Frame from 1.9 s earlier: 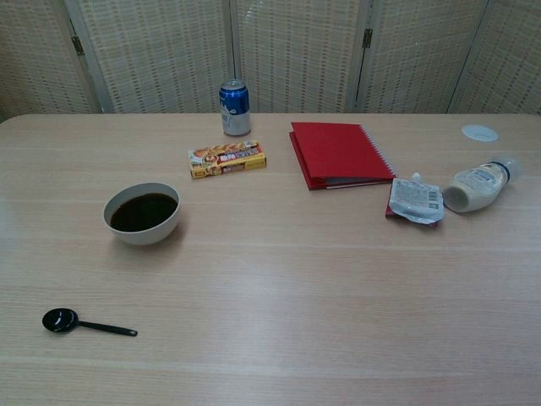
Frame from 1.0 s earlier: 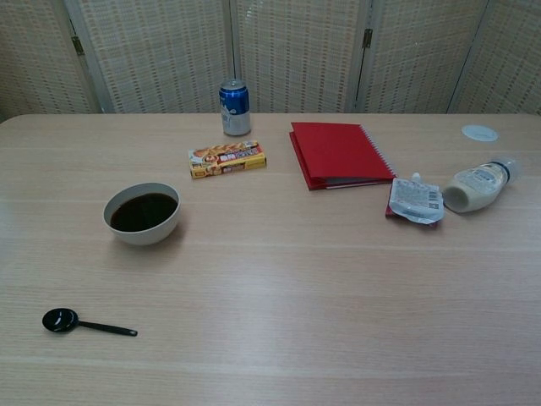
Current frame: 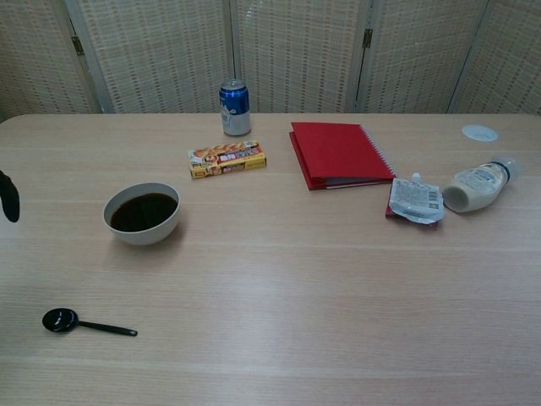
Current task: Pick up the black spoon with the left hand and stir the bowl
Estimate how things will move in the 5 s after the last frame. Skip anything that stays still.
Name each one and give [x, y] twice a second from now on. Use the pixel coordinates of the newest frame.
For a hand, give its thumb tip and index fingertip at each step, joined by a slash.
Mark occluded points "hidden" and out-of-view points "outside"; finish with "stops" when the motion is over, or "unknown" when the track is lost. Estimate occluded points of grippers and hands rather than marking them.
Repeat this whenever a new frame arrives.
black spoon: [86, 324] [86, 324] [86, 324] [86, 324] [86, 324] [86, 324] [86, 324] [86, 324] [87, 323] [95, 317] [95, 309]
left robot hand: [0, 272]/[14, 220] [42, 306]/[71, 263] [70, 321]/[92, 287] [92, 334]/[107, 310] [106, 334]/[116, 315] [107, 331]/[117, 314] [107, 332]/[118, 318] [110, 335]/[119, 321] [110, 333]/[118, 322] [112, 330]/[116, 325] [114, 322]/[118, 315]

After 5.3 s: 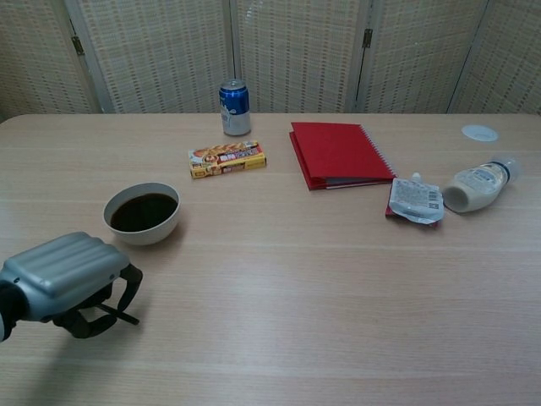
black spoon: [96, 304] [86, 240] [114, 186] [149, 181] [164, 196] [150, 201] [159, 207] [154, 202] [150, 207] [154, 204] [149, 202]
left robot hand: [115, 317]/[119, 310] [104, 240]/[108, 232] [125, 177]/[128, 169] [159, 171]/[161, 164] [176, 188]/[178, 182] [163, 195]/[165, 188] [175, 202]/[176, 195] [167, 197]/[169, 189] [165, 201]/[166, 194] [169, 198]/[170, 192] [161, 196]/[163, 189]

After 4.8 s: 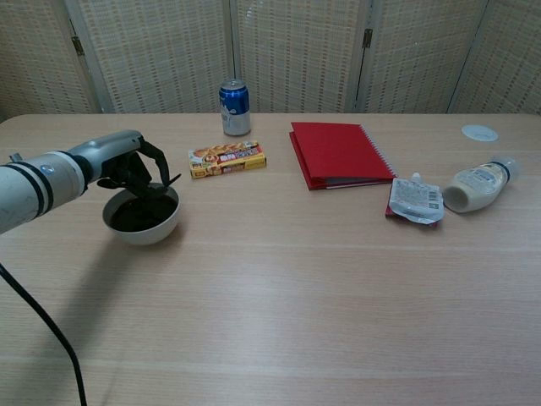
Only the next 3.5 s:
black spoon: [153, 196] [148, 208] [166, 203] [148, 204] [156, 215] [150, 199] [152, 213] [154, 214]
left robot hand: [165, 190]/[167, 184] [160, 202]/[162, 195] [179, 198]/[181, 191] [160, 199]/[162, 192] [172, 211]/[174, 204] [162, 192]/[164, 185] [145, 194]/[153, 130] outside

